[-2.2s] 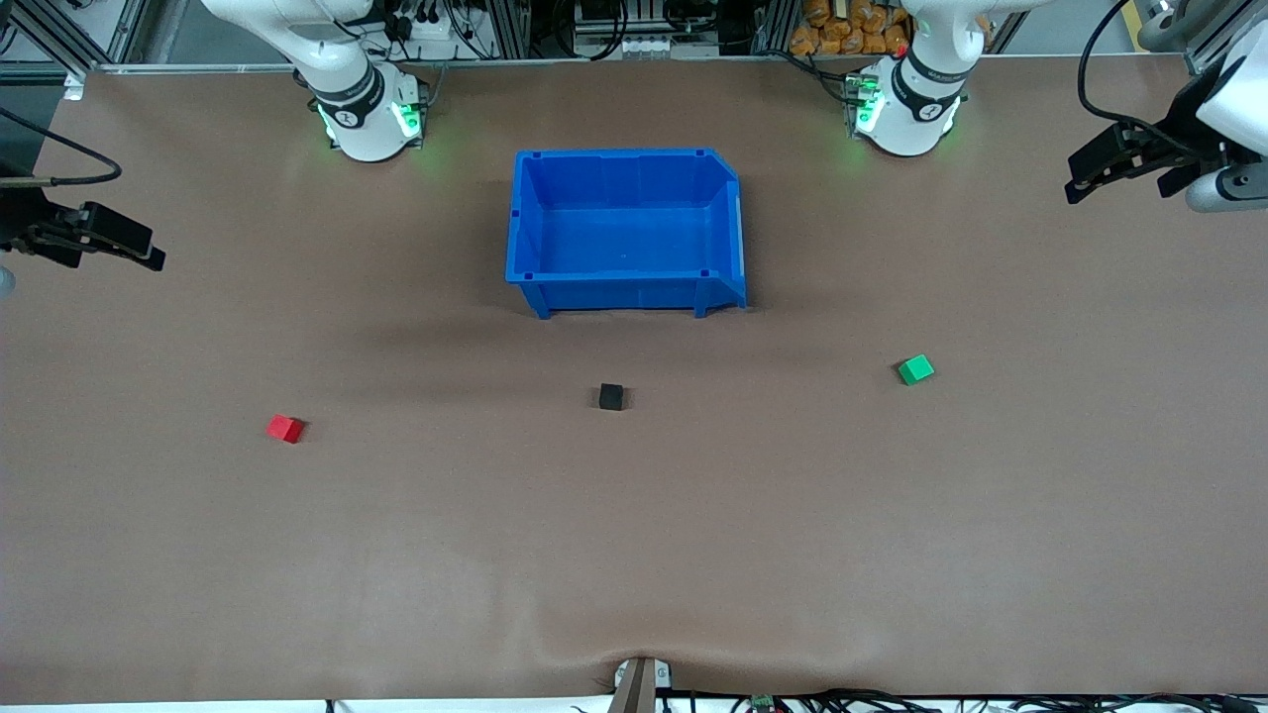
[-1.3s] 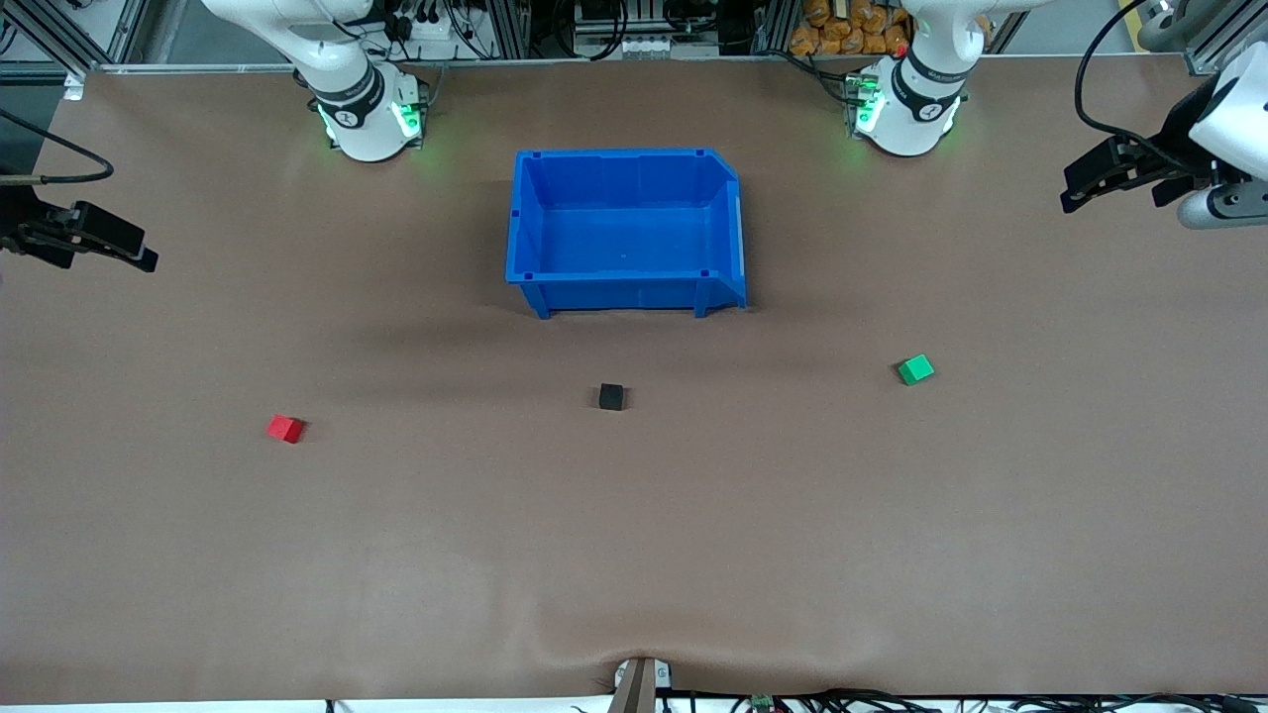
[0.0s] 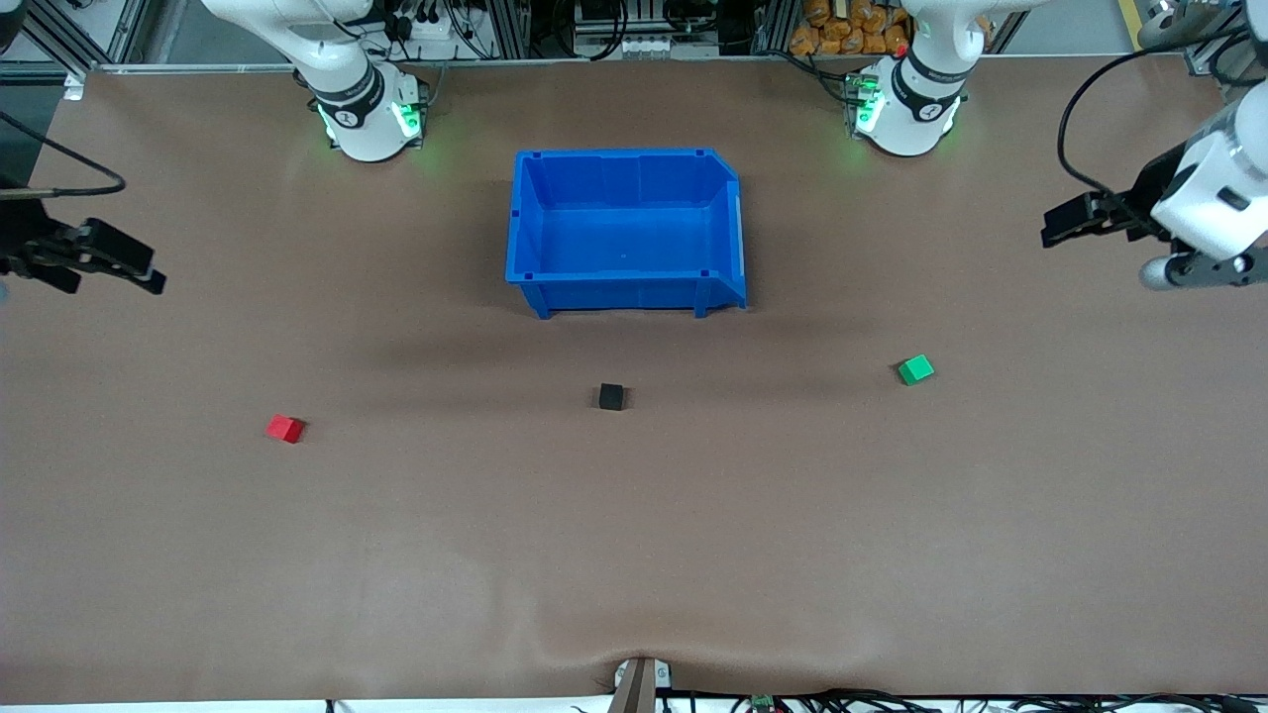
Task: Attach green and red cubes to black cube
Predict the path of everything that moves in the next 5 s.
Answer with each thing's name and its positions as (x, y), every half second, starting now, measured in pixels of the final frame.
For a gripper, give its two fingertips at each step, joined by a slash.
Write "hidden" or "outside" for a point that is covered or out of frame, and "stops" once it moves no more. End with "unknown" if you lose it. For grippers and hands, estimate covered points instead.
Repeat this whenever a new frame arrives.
robot's left gripper: (1053, 246)/(1133, 238) (1027, 276)/(1101, 270) (995, 308)/(1063, 303) (965, 333)/(1028, 329) (941, 350)/(996, 343) (919, 366)/(968, 354) (908, 377)/(953, 361) (904, 387)/(948, 367) (905, 389)/(942, 371) (907, 388)/(935, 374) (912, 387)/(930, 378)
robot's right gripper: (81, 286)/(160, 287) (179, 312)/(256, 302) (227, 344)/(293, 330) (224, 402)/(278, 368) (232, 430)/(276, 384) (259, 463)/(286, 411) (257, 464)/(280, 414) (265, 456)/(286, 407) (279, 441)/(289, 418) (301, 488)/(309, 463) (426, 455)/(432, 427)

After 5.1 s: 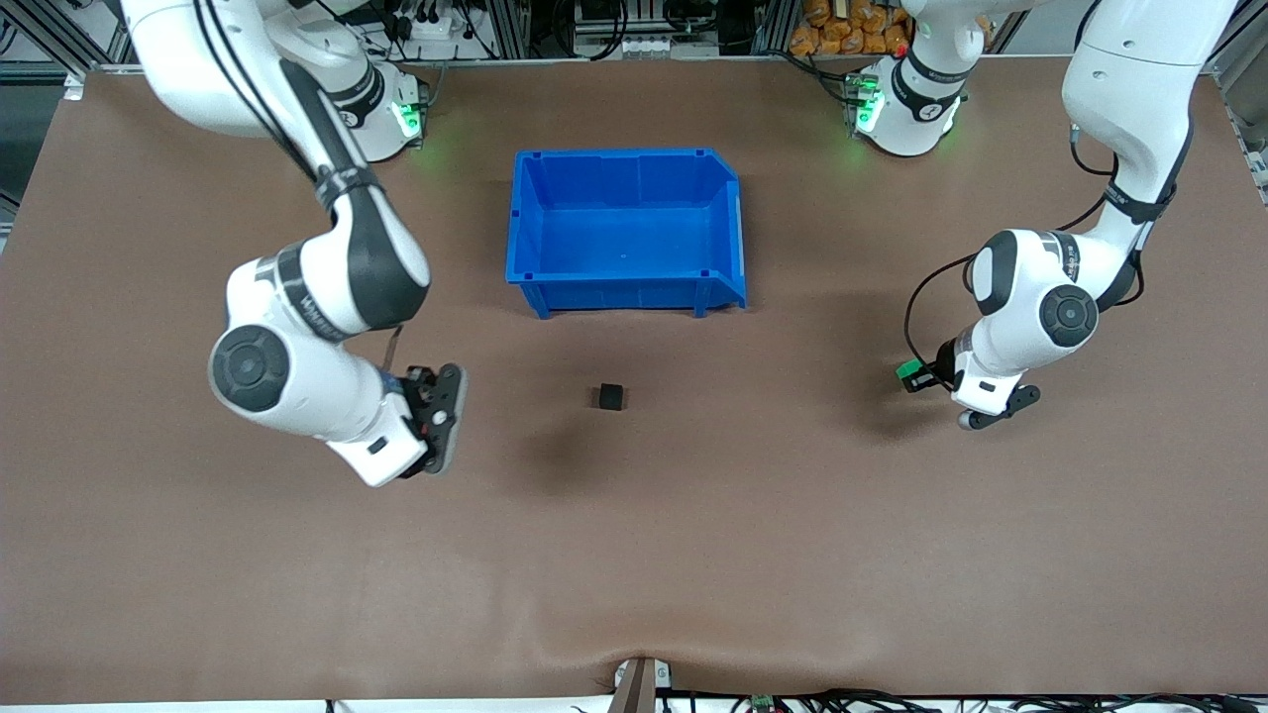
red cube: hidden (481, 402) hidden hidden hidden hidden hidden (586, 392) stops
green cube: (911, 372) (911, 394) (877, 409) (827, 417) (782, 421) (743, 415) (716, 411) (688, 410) (659, 408) (648, 404) (635, 401)
robot's left gripper: (913, 387)/(931, 379) (921, 412)/(936, 398) (893, 426)/(905, 409) (830, 433)/(841, 414) (789, 433)/(798, 413) (749, 431)/(757, 411) (728, 426)/(735, 405) (697, 423)/(702, 402) (668, 419)/(674, 399) (658, 418)/(662, 397) (645, 412)/(649, 391)
robot's right gripper: (441, 445)/(447, 417) (487, 423)/(494, 396) (529, 407)/(535, 381) (567, 393)/(572, 370) (580, 399)/(585, 377) (584, 403)/(590, 381) (577, 422)/(591, 374) (424, 449)/(461, 394) (168, 407)/(237, 356) (90, 306)/(172, 285) (95, 254)/(172, 255)

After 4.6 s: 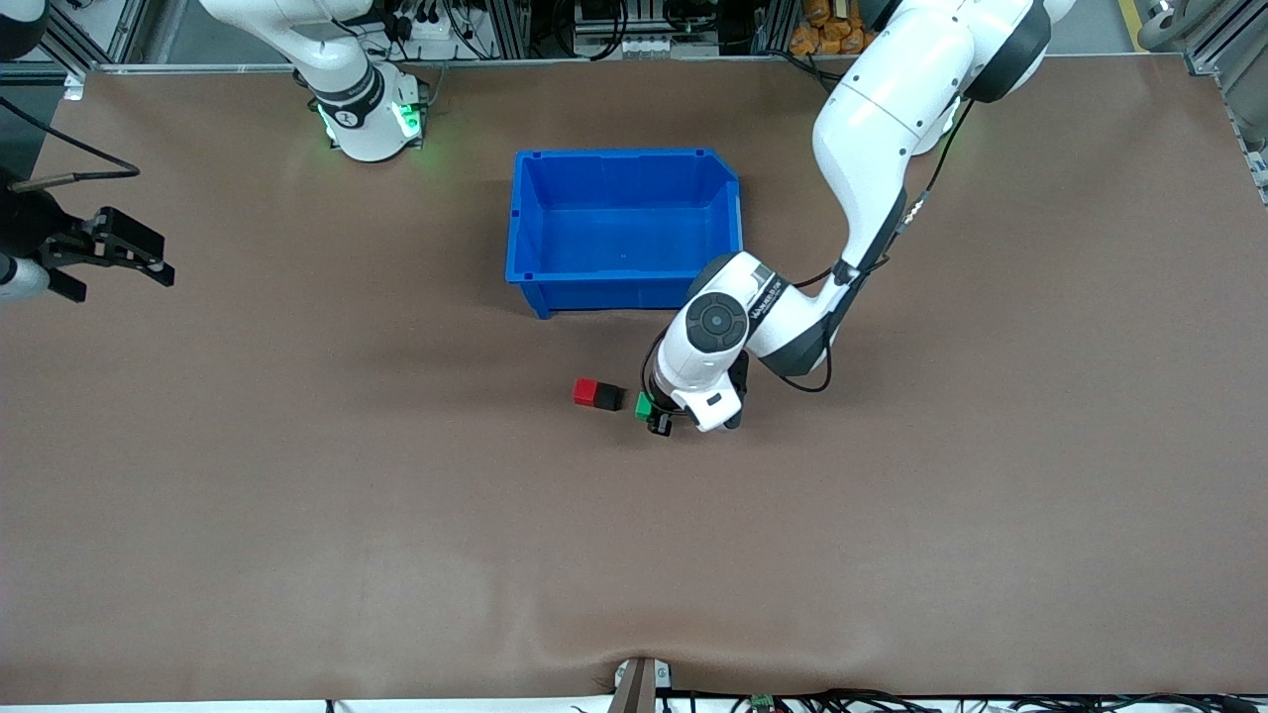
red cube: (586, 392) (586, 392) (586, 392) (585, 396) (591, 408) (610, 421) (621, 412) (632, 412) stops
black cube: (610, 396) (610, 396) (610, 396) (606, 399) (612, 410) (630, 422) (641, 412) (652, 412) stops
green cube: (648, 404) (632, 400) (630, 400) (626, 403) (632, 413) (651, 423) (663, 414) (673, 412) stops
robot's left gripper: (657, 417)/(661, 396) (644, 411)/(647, 390) (642, 410)/(645, 389) (636, 411)/(638, 391) (640, 418)/(642, 398) (661, 432)/(661, 411) (676, 422)/(676, 401) (683, 422)/(683, 400) (698, 436)/(708, 383) (795, 421)/(825, 368) (850, 400)/(894, 352)
robot's right gripper: (89, 296)/(170, 280) (93, 251)/(171, 253) (66, 246)/(145, 250) (71, 249)/(150, 252) (71, 249)/(150, 252) (70, 249)/(149, 252) (63, 254)/(143, 257) (66, 260)/(147, 263) (75, 267)/(154, 270) (81, 270)/(161, 273) (73, 277)/(153, 281)

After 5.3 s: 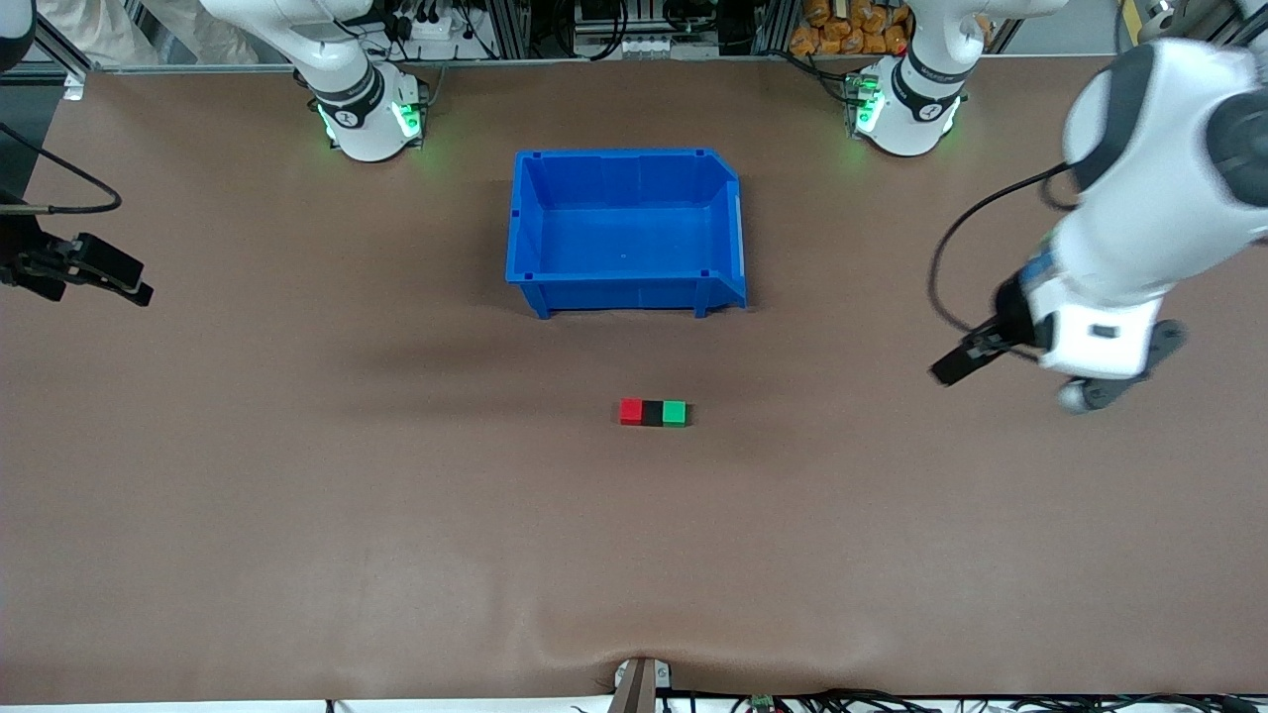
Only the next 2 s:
robot's left gripper: (945, 378)/(1000, 336) (1028, 324)/(1101, 300) (1063, 258)/(1142, 238) (1080, 230)/(1160, 211) (1078, 217)/(1161, 206)
robot's right gripper: (65, 294)/(146, 299) (73, 328)/(154, 332) (81, 330)/(161, 334) (72, 317)/(153, 321) (69, 314)/(150, 319)

